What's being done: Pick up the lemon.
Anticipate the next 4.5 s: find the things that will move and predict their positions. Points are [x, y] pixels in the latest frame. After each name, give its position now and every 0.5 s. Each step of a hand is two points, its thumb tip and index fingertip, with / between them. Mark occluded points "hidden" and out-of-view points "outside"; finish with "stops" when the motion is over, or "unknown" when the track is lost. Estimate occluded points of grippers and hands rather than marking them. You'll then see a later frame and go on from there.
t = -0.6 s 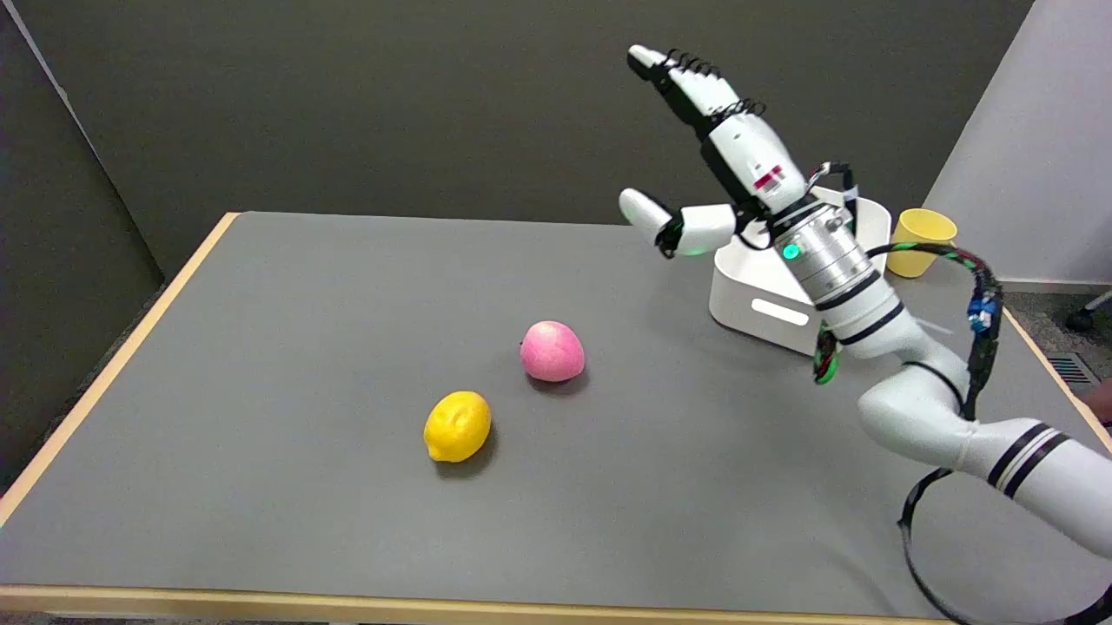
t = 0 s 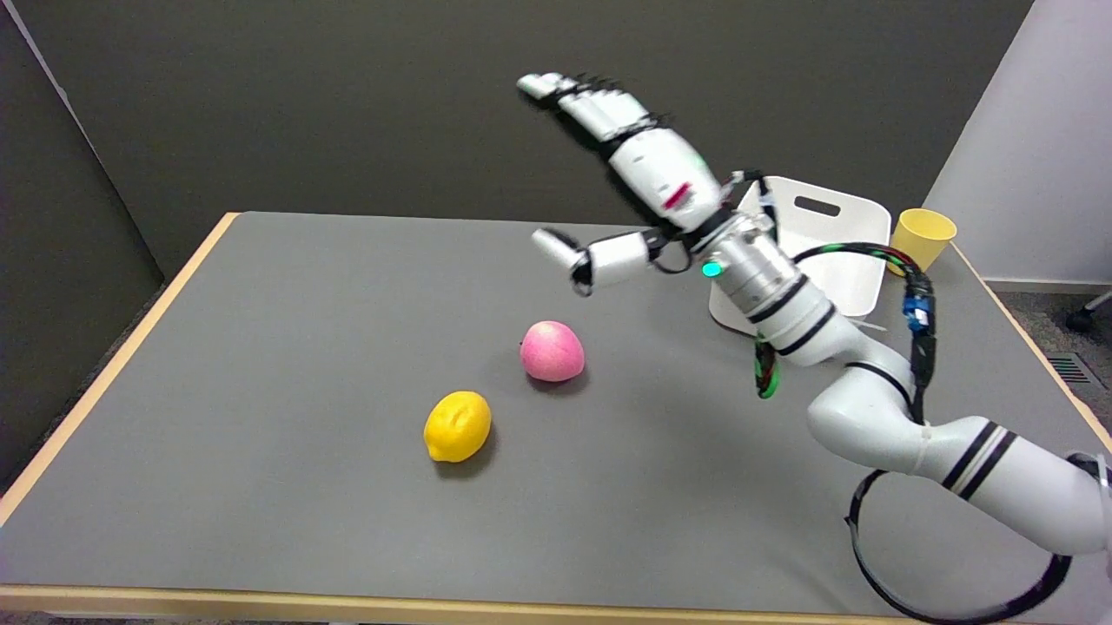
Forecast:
white robot hand: [537, 234]/[521, 82] [528, 355]/[475, 224] [524, 457]/[440, 346] [529, 476]/[441, 373] [498, 473]/[416, 367] [474, 479]/[400, 373] [457, 472]/[386, 380] [461, 461]/[393, 395] [463, 461]/[408, 400] [464, 461]/[427, 405]

